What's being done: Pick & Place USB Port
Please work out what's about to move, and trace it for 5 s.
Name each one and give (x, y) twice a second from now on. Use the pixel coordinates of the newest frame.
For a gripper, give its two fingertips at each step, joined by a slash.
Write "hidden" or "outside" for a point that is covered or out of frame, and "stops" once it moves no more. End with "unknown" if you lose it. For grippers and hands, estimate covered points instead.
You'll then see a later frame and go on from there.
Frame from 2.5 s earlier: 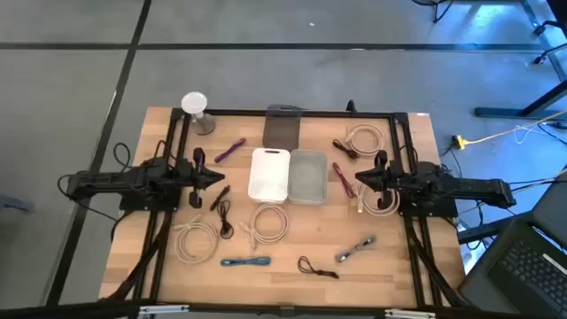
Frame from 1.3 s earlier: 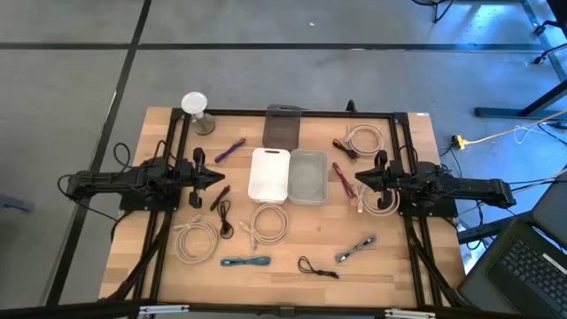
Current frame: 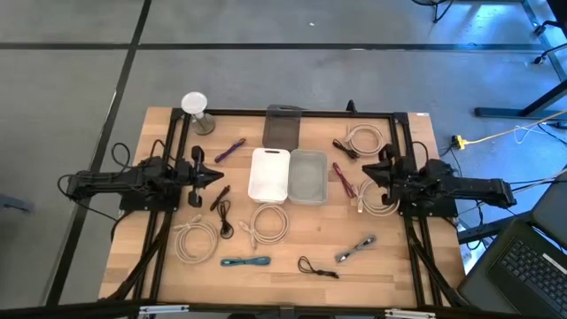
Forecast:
beige coiled cable: (364, 140) (364, 140) (364, 140) (364, 140) (364, 140) (367, 139) (371, 138) (375, 137) (362, 121) (315, 105) (290, 109)
robot's right gripper: (362, 168)/(362, 166) (366, 140)/(368, 138) (374, 133)/(376, 131) (374, 143)/(376, 140) (368, 151)/(373, 143) (363, 154)/(367, 147) (364, 158)/(365, 155) (371, 149)/(371, 149) (351, 140)/(351, 139) (309, 129)/(309, 128) (286, 128)/(287, 127)

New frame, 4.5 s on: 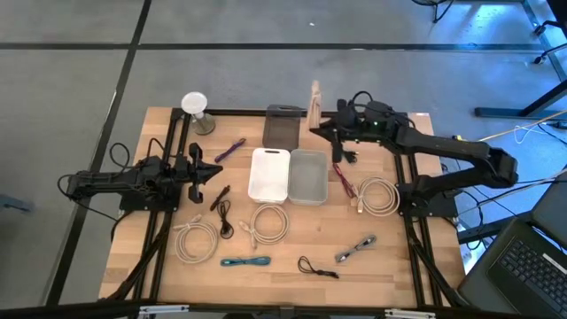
beige coiled cable: (315, 105) (290, 109) (281, 108) (276, 112) (276, 113) (275, 114) (270, 119) (270, 123) (271, 126) (275, 127) (280, 126)
robot's right gripper: (309, 129)/(309, 128) (286, 128)/(287, 127) (278, 125)/(278, 124) (274, 126)/(274, 126) (274, 126)/(274, 125) (266, 127)/(266, 127) (264, 126)/(264, 125) (265, 132)/(265, 132) (264, 135)/(266, 131) (266, 135)/(268, 131) (282, 137)/(286, 133)

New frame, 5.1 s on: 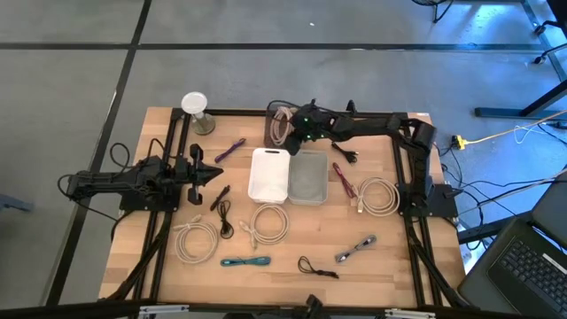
beige coiled cable: (282, 126) (295, 129) stops
beige coiled cable: (268, 224) (268, 224) (268, 224) (268, 224) (268, 224) (268, 224) (269, 224) (273, 223) (275, 224) (282, 187) (290, 140)
robot's right gripper: (285, 137)/(289, 132) (303, 133)/(307, 127) (299, 133)/(304, 127) (276, 197)/(274, 189) (286, 234)/(285, 226) (280, 240)/(279, 232) (279, 244)/(278, 236) (280, 241)/(279, 235) (279, 244)/(279, 244) (284, 205)/(284, 204) (293, 156)/(293, 156)

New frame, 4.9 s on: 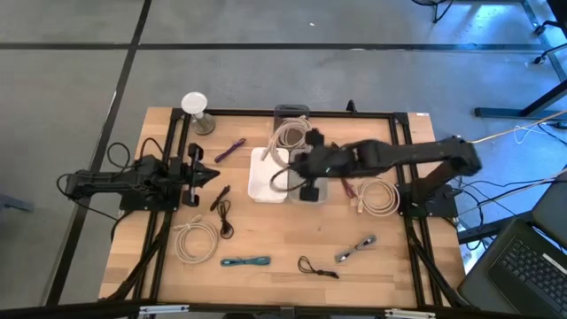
beige coiled cable: (288, 147) (297, 113) (296, 118) (296, 121) (295, 126) stops
robot's left gripper: (220, 173)/(220, 173) (221, 172)/(221, 173) (222, 171)/(222, 171) (222, 170)/(222, 170) (222, 171)/(222, 171) (224, 172)/(224, 172) (225, 170)/(225, 170) (223, 155)/(225, 158) (226, 144)/(232, 151) (224, 146)/(229, 152) (221, 152)/(226, 158)
robot's right gripper: (289, 165)/(289, 164) (295, 131)/(295, 131) (297, 135)/(297, 134) (295, 131)/(295, 131) (295, 137)/(296, 136) (294, 141)/(297, 133) (311, 163)/(312, 154) (329, 184)/(331, 174) (325, 182)/(327, 172) stops

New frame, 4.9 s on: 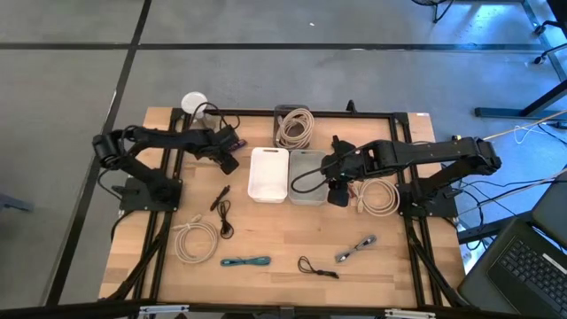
purple bundled cable: (231, 151) (232, 150) (243, 146) (276, 162) (277, 164) (275, 169) (262, 181) stops
robot's left gripper: (221, 151)/(226, 157) (226, 155)/(226, 155) (239, 151)/(239, 152) (270, 158)/(269, 158) (282, 166)/(282, 166) (264, 159)/(264, 160) (258, 174)/(258, 174) (260, 176)/(258, 176) (262, 168)/(257, 170) (241, 169)/(242, 176) (226, 170)/(229, 175)
robot's right gripper: (324, 182)/(326, 172) (324, 182)/(326, 172) (324, 182)/(326, 172) (330, 176)/(333, 166) (341, 166)/(344, 157) (332, 174)/(334, 164) (326, 173)/(328, 162) (326, 173)/(328, 162) (326, 173)/(328, 162) (333, 173)/(336, 164) (345, 154)/(349, 145)

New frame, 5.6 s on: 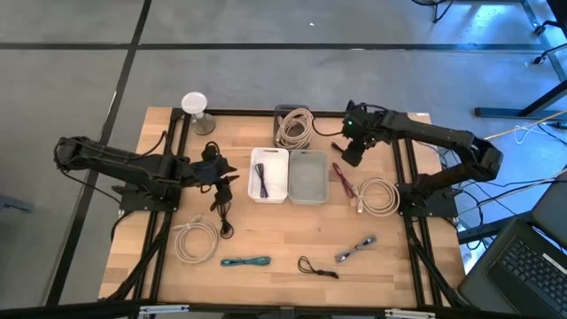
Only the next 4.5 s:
black bundled cable: (346, 153) (346, 153) (346, 153) (346, 152) (349, 150) (338, 158) (322, 170) (310, 175) stops
robot's right gripper: (352, 149)/(355, 143) (344, 153)/(347, 148) (343, 153)/(346, 148) (344, 153)/(346, 151) (352, 150)/(353, 149) (330, 160)/(330, 159) (312, 173)/(312, 173) (309, 177)/(310, 176) (309, 181)/(310, 180) (305, 182)/(308, 176)

